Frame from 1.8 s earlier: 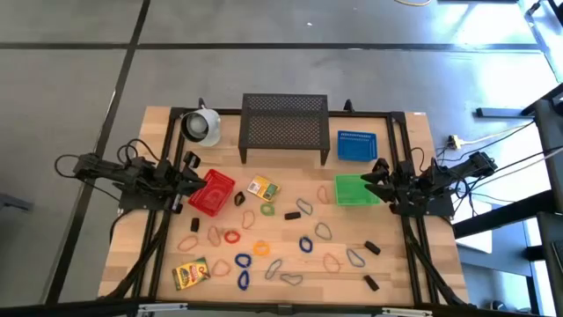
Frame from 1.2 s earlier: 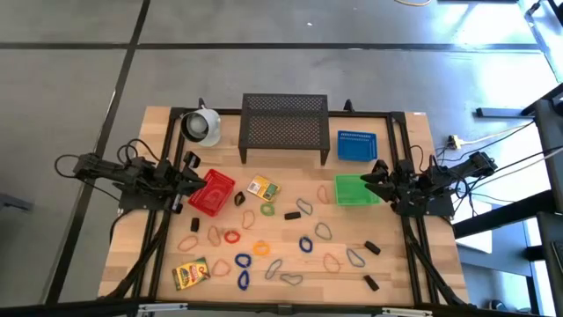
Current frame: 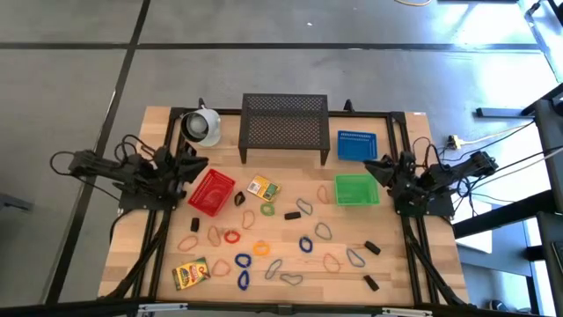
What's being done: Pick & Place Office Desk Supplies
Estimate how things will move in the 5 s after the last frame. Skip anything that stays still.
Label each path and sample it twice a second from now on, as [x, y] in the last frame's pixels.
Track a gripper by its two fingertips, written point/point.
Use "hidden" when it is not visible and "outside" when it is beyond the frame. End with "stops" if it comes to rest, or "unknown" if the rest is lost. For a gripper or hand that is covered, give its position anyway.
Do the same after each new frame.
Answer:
robot's left gripper: [209, 159]/[208, 163] [225, 154]/[224, 162] [238, 149]/[238, 158] [234, 146]/[234, 155] [234, 146]/[234, 155] [233, 146]/[233, 154] [225, 139]/[226, 148] [222, 133]/[225, 142] [220, 126]/[223, 134] stops
robot's right gripper: [366, 165]/[364, 161] [356, 191]/[356, 183] [377, 251]/[380, 243] [368, 257]/[377, 246] [370, 253]/[376, 245] [376, 254]/[376, 253] [346, 202]/[347, 201] [355, 148]/[356, 148] [358, 140]/[359, 140] [355, 144]/[356, 144] [356, 142]/[366, 140]

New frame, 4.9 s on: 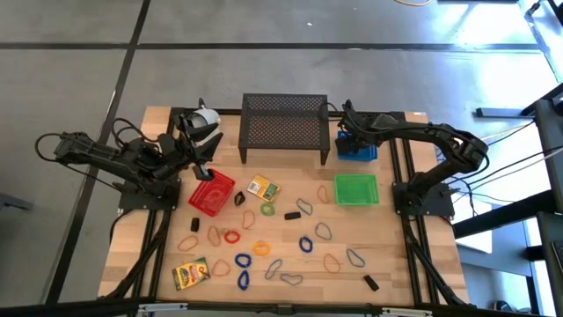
robot's right gripper: [354, 144]/[361, 141] [351, 149]/[360, 147] [354, 220]/[359, 216] [376, 261]/[380, 252] [372, 273]/[373, 260] [367, 284]/[370, 272] [371, 295]/[372, 283] [364, 288]/[366, 276] [367, 288]/[367, 277] [368, 291]/[368, 289] [342, 211]/[342, 210]

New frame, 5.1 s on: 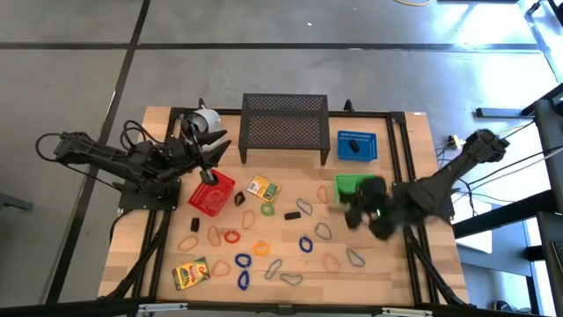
robot's right gripper: [342, 193]/[343, 193] [361, 147]/[362, 147] [356, 141]/[357, 141] [353, 144]/[358, 143] [353, 150]/[363, 148] [352, 216]/[356, 213] [356, 259]/[362, 253] [356, 264]/[362, 255] [357, 267]/[363, 258] [360, 260]/[361, 260] [344, 252]/[344, 252]

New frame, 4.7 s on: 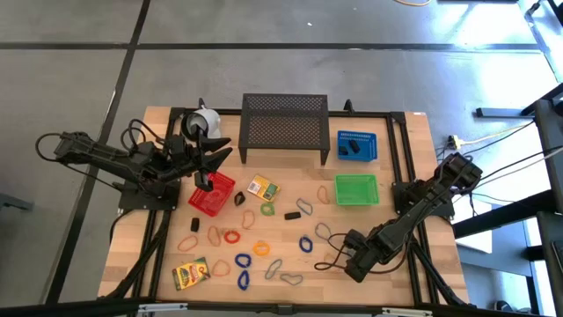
robot's left gripper: [231, 139]/[232, 148] [231, 139]/[232, 147] [230, 135]/[232, 143] [225, 126]/[230, 133] [224, 124]/[228, 132] [222, 123]/[227, 131] [223, 123]/[228, 130] [241, 158]/[241, 166] [242, 180]/[242, 189] [239, 185]/[238, 194] [239, 186]/[238, 195]
robot's right gripper: [358, 260]/[358, 259] [336, 234]/[336, 234] [350, 167]/[350, 167] [362, 142]/[362, 142] [358, 145]/[360, 144] [354, 145]/[365, 143] [347, 156]/[356, 154] [332, 206]/[338, 201] [335, 261]/[336, 252] [329, 260]/[329, 250] [325, 257]/[325, 251]

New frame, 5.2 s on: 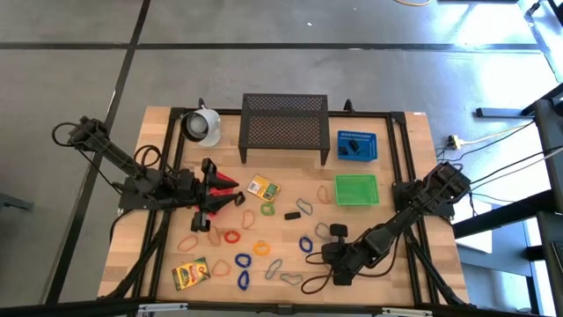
robot's left gripper: [239, 186]/[238, 195] [237, 181]/[237, 190] [226, 161]/[228, 171] [226, 132]/[230, 141] [223, 110]/[229, 117] [222, 104]/[228, 111] [222, 104]/[228, 110] [234, 114]/[237, 121] [239, 142]/[240, 151] [236, 163]/[236, 172] [236, 162]/[236, 171]
robot's right gripper: [326, 256]/[326, 255] [326, 243]/[326, 243] [340, 187]/[340, 187] [361, 147]/[361, 147] [362, 141]/[362, 141] [359, 143]/[365, 141] [351, 150]/[360, 148] [333, 201]/[338, 197] [324, 230]/[327, 221] [319, 227]/[323, 216] [320, 225]/[321, 220]

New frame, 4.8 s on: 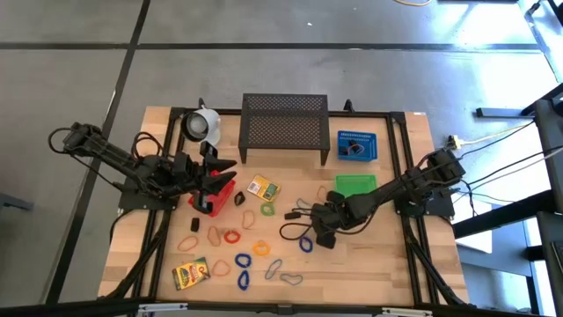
robot's left gripper: [236, 163]/[236, 172] [236, 161]/[236, 171] [236, 159]/[236, 169] [230, 143]/[232, 152] [219, 112]/[224, 120] [215, 103]/[221, 109] [228, 110]/[233, 117] [245, 136]/[250, 146] [259, 190]/[261, 204] [227, 240]/[227, 253] [215, 238]/[216, 250]
robot's right gripper: [320, 226]/[322, 216] [320, 224]/[320, 224] [316, 205]/[316, 204] [346, 161]/[346, 161] [366, 135]/[366, 135] [360, 141]/[364, 140] [357, 140]/[367, 138] [342, 143]/[348, 141] [326, 167]/[331, 164] [321, 189]/[326, 186] [320, 196]/[325, 192]

